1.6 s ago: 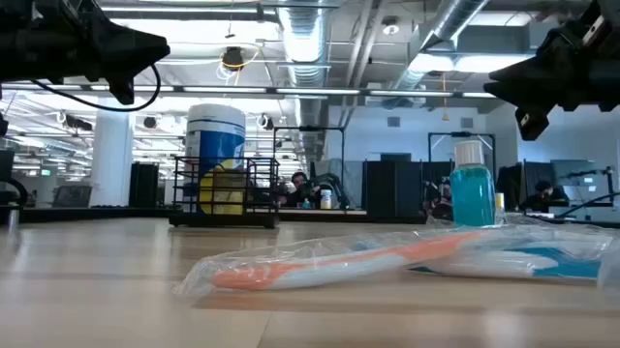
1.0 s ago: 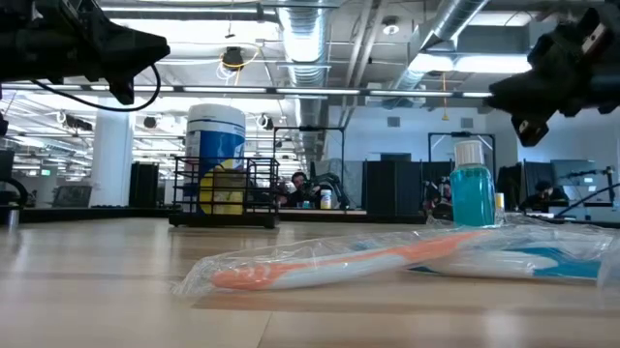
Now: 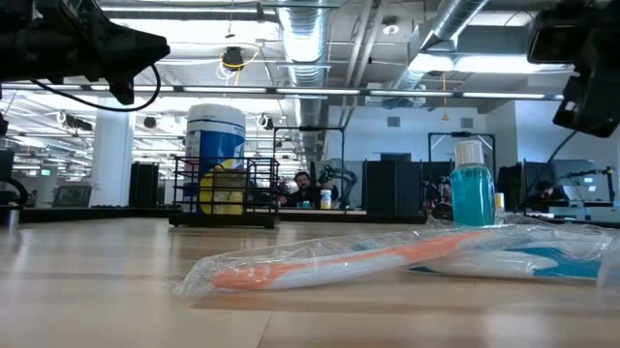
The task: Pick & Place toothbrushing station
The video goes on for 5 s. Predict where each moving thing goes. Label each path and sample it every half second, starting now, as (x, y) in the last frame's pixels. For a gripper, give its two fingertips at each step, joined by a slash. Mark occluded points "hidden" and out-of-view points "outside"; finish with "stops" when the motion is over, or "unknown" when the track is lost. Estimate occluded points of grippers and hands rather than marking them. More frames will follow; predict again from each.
robot's left gripper: (171, 51)/(168, 45) (176, 64)/(174, 58) stops
robot's right gripper: (596, 117)/(590, 126) outside outside outside outside outside outside outside outside outside outside

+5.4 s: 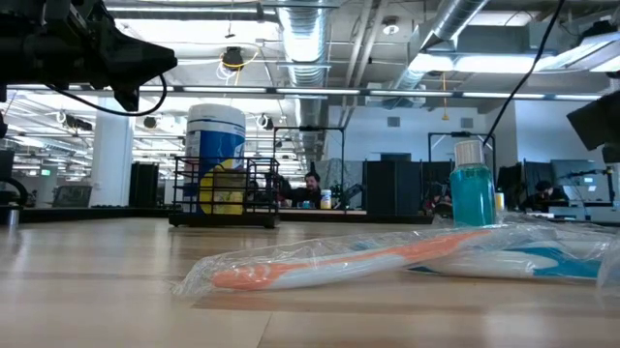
green toothbrush in plastic wrap: (573, 232) (556, 177) (531, 88) (496, 73) (471, 63) (454, 55) (437, 47) (403, 29) (339, 16) (314, 9) (298, 3)
small blue mouthwash bottle: (473, 189) (473, 190) (457, 221) (459, 225) stops
robot's left gripper: (178, 63)/(176, 58) (178, 63)/(176, 58) (178, 63)/(176, 56) (180, 54)/(177, 47) (214, 60)/(212, 52) (296, 36)/(294, 26) (345, 47)/(344, 36) (345, 45)/(342, 22) (343, 43)/(338, 5) (342, 36)/outside (341, 29)/outside
robot's right gripper: outside outside (617, 94)/(617, 94) (545, 84)/(545, 84) (509, 84)/(509, 84) (488, 78)/(488, 78) (474, 74)/(474, 74) (439, 46)/(439, 46) (387, 36)/(387, 36) (363, 20)/(363, 20) (343, 13)/(343, 13)

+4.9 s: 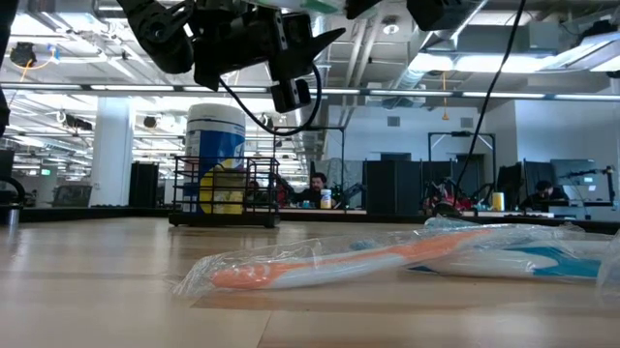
green toothbrush in plastic wrap: (300, 3) (291, 2) (293, 7) (296, 12) (298, 18) (257, 21) (232, 46) (221, 65) (209, 83) (198, 102) (196, 110)
robot's left gripper: (342, 30)/outside (338, 19)/outside (336, 13)/(335, 6) (336, 9)/(335, 3) (336, 8)/(334, 2) (291, 2)/outside (250, 46)/(249, 42) (240, 63)/(241, 61) (224, 80)/(226, 79) (211, 84)/(213, 83) (204, 90)/(206, 89)
robot's right gripper: (348, 15)/(348, 15) (341, 13)/(341, 13) (344, 21)/(339, 14) (352, 9)/outside outside outside (372, 19)/(372, 8) (368, 30)/(370, 21) (366, 30)/(371, 22) (363, 25)/(368, 17) (362, 24)/(368, 16)

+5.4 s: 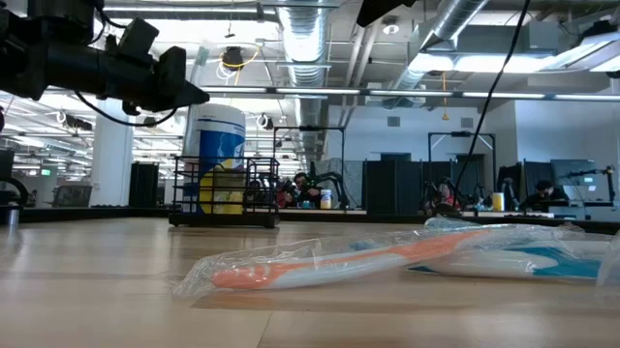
green toothbrush in plastic wrap: (195, 116) (197, 126) (198, 130) (194, 141) (190, 148) (185, 151) (181, 154) stops
robot's left gripper: (205, 98)/(209, 97) (209, 107)/(213, 106) (209, 110)/(214, 109) (206, 115)/(212, 114) (205, 110)/(210, 108) (200, 82)/(204, 79) (195, 59)/(199, 56) (200, 44)/(203, 40) (201, 42)/(204, 37) (202, 36)/(205, 31) (203, 35)/(205, 30)
robot's right gripper: (361, 24)/(367, 16) (361, 24)/(366, 16) (360, 24)/(366, 16) (360, 24)/(366, 16) (360, 24)/(366, 16) (360, 24)/(366, 16) (368, 55)/(373, 49) (382, 85)/(388, 81) (403, 122)/(409, 116) (415, 138)/(423, 141) (441, 186)/(452, 190)

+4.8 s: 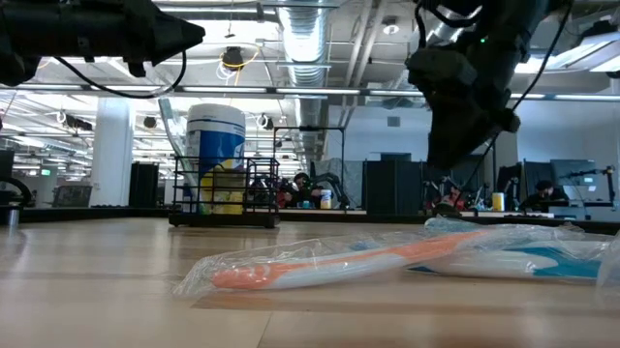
small blue mouthwash bottle: (459, 226) (459, 226) (459, 226) (463, 227) (468, 227) (472, 228) (481, 229) (483, 229) (482, 229) (462, 219) (387, 180)
robot's right gripper: (431, 166)/(440, 170) (439, 209)/(451, 211) (427, 207)/(450, 212) (422, 212)/(444, 217) (429, 235)/(451, 237) (443, 237)/(467, 239) (454, 239)/(476, 241) (459, 239)/(471, 240) (446, 235)/(457, 236) (413, 216)/(423, 218) (346, 168)/(354, 172)

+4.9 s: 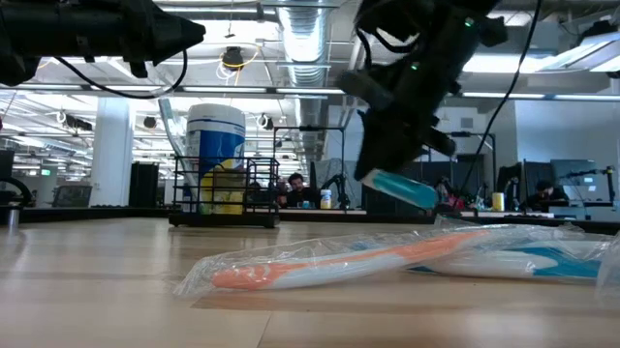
small blue mouthwash bottle: (400, 189) (334, 148) (294, 102) (273, 102) (256, 113) (243, 123) (243, 129) (243, 134) (243, 134) (242, 137) (238, 154)
robot's right gripper: (356, 177)/(364, 181) (302, 128)/(309, 134) (273, 77)/(279, 84) (259, 75)/(265, 81) (243, 89)/(249, 94) (238, 94)/(244, 98) (237, 103)/(243, 106) (236, 103)/(242, 107) (236, 105)/(242, 108) (236, 109)/(242, 112) (235, 113)/(241, 116)

